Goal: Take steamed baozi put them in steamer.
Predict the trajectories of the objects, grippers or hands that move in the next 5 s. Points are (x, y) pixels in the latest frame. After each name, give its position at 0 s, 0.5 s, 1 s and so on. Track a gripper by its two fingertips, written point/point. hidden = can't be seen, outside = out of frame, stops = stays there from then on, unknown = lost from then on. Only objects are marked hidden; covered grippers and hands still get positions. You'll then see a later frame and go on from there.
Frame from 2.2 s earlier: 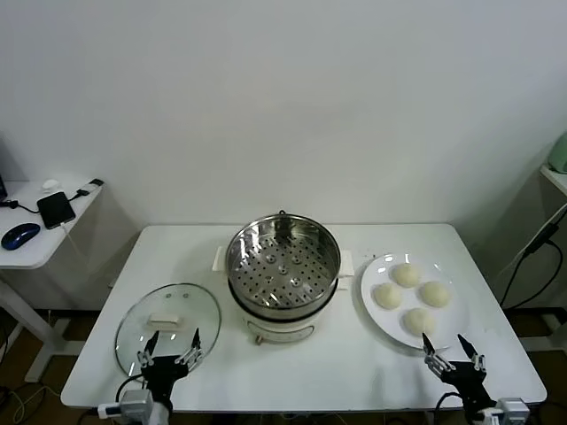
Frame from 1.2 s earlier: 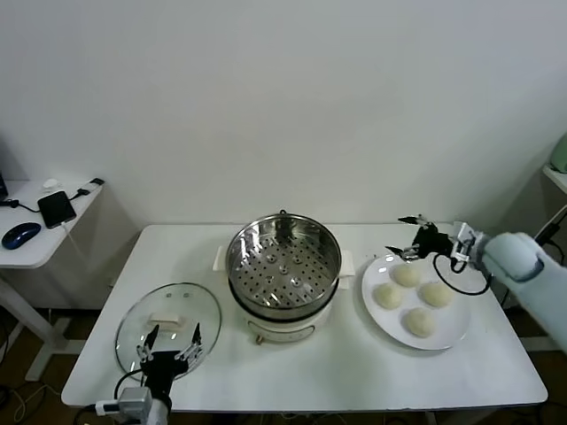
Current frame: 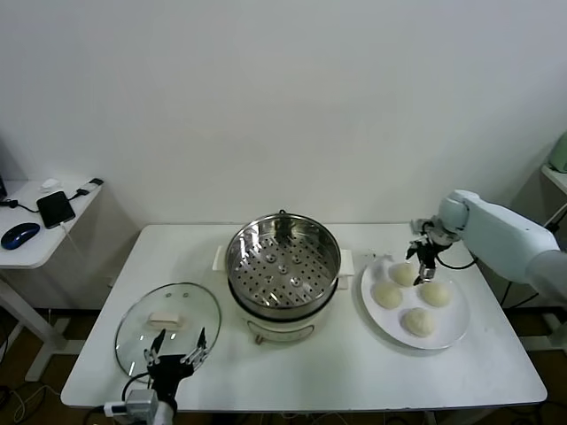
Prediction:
white baozi: (406, 275) (405, 274) (378, 232) (336, 213) (294, 239) (287, 244) stops
robot's right gripper: (409, 261)/(414, 286) (406, 263)/(410, 284) (390, 220)/(396, 242) (300, 210)/(323, 229) (281, 239)/(308, 245) (274, 244)/(300, 247) (280, 229)/(311, 238) (384, 219)/(407, 247) (407, 269)/(416, 300) (393, 281)/(396, 309) (388, 284)/(390, 306)

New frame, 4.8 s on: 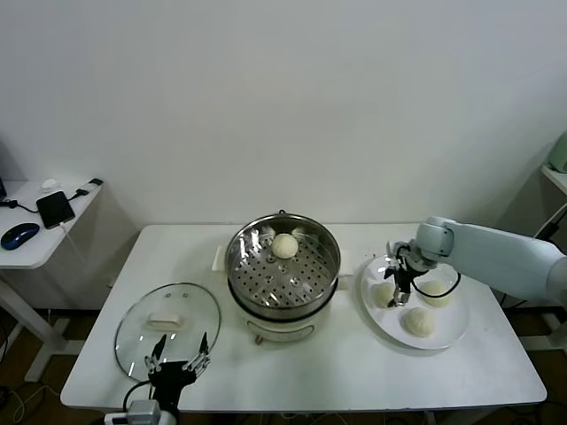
white baozi: (386, 295) (385, 285) (354, 218) (319, 235) (283, 253) (254, 267) stops
white baozi: (419, 321) (419, 321) (419, 321) (419, 321) (419, 321) (419, 321) (419, 321) (419, 321) (419, 321) (418, 321) (408, 272)
robot's left gripper: (165, 337)/(203, 334) (165, 336)/(204, 333) (171, 329)/(210, 328) stops
robot's right gripper: (388, 281)/(390, 307) (386, 272)/(389, 293) (344, 205)/(349, 228) (276, 234)/(278, 258) (256, 253)/(257, 276) (262, 242)/(264, 272) (369, 231)/(378, 261) (428, 290)/(440, 322) (423, 303)/(432, 335) (419, 310)/(426, 337) (410, 269)/(417, 293)

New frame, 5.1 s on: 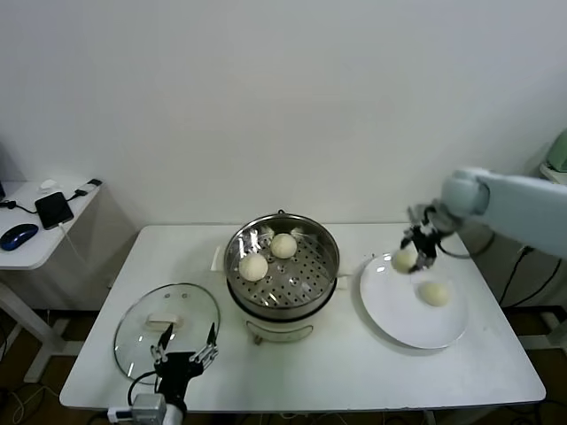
white baozi: (406, 260) (313, 237) (284, 288) (279, 292) stops
white baozi: (435, 294) (435, 294) (435, 294) (435, 294) (435, 294) (435, 294) (435, 294) (434, 293) (429, 268) (348, 222) (312, 257)
robot's left gripper: (171, 326)/(211, 325) (168, 327)/(208, 326) (167, 332)/(208, 330) (166, 333)/(207, 331) (168, 329)/(208, 327) (167, 332)/(208, 330) (166, 338)/(207, 336) (167, 340)/(208, 338) (168, 338)/(209, 336) (171, 330)/(212, 329) (170, 331)/(210, 329)
robot's right gripper: (400, 246)/(408, 270) (303, 232)/(326, 252) (273, 285)/(301, 292) (261, 288)/(296, 294) (330, 221)/(362, 240) (429, 247)/(446, 278) (441, 273)/(452, 302) (434, 280)/(442, 306) (427, 260)/(434, 282) (352, 213)/(358, 237) (314, 249)/(319, 273)

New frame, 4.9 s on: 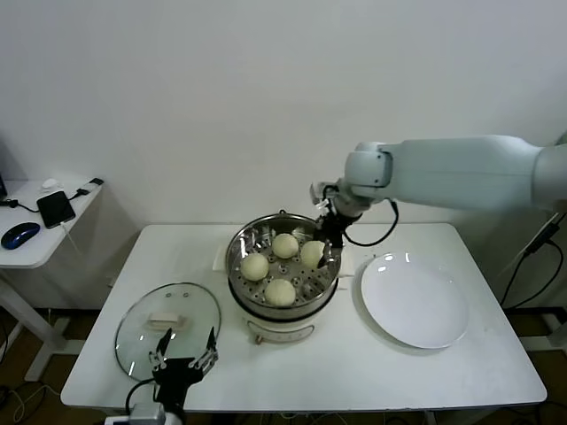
white baozi: (314, 254) (307, 269) stops
robot's left gripper: (170, 331)/(211, 329) (169, 333)/(210, 331) (169, 332)/(210, 329) (168, 324)/(209, 322) (160, 308)/(201, 307) (145, 297)/(188, 301) (136, 303)/(163, 316) (147, 318)/(161, 333) (151, 309)/(161, 325) (156, 310)/(162, 322) (163, 313)/(164, 315)
robot's right gripper: (318, 243)/(322, 268) (309, 258)/(313, 283) (300, 232)/(304, 262) (331, 156)/(314, 182) (390, 183)/(363, 197) (444, 272)/(412, 274) (439, 307)/(406, 306) (442, 310)/(408, 309) (440, 313)/(406, 312) (437, 314)/(403, 313) (436, 315)/(402, 314)

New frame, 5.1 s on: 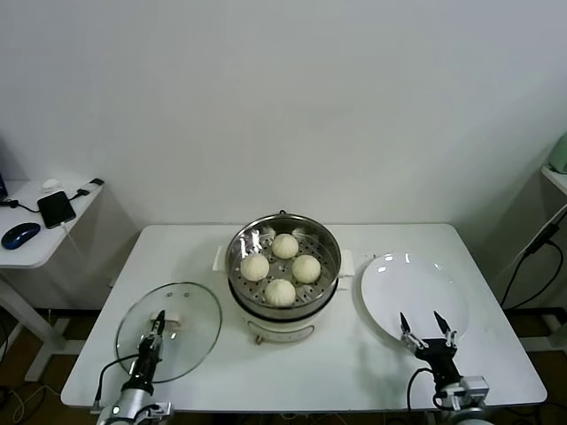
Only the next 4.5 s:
glass lid with white handle: (169, 332) (151, 306) (164, 274) (224, 262) (277, 259) (285, 261) stops
robot's left gripper: (163, 313)/(164, 315) (150, 294)/(151, 296) (143, 251)/(145, 253) (205, 236)/(206, 238) (265, 232)/(266, 234) (285, 234)/(285, 237) (281, 234)/(281, 236) (278, 234)/(278, 237) (278, 230)/(282, 248) (225, 223)/(248, 246)
robot's right gripper: (437, 315)/(403, 314) (442, 314)/(407, 314) (444, 315)/(409, 315) (441, 320)/(406, 321) (445, 326)/(410, 327) (452, 328)/(417, 327) (452, 326)/(416, 325) (448, 324)/(412, 325) (442, 321)/(407, 323) (436, 317)/(401, 319)

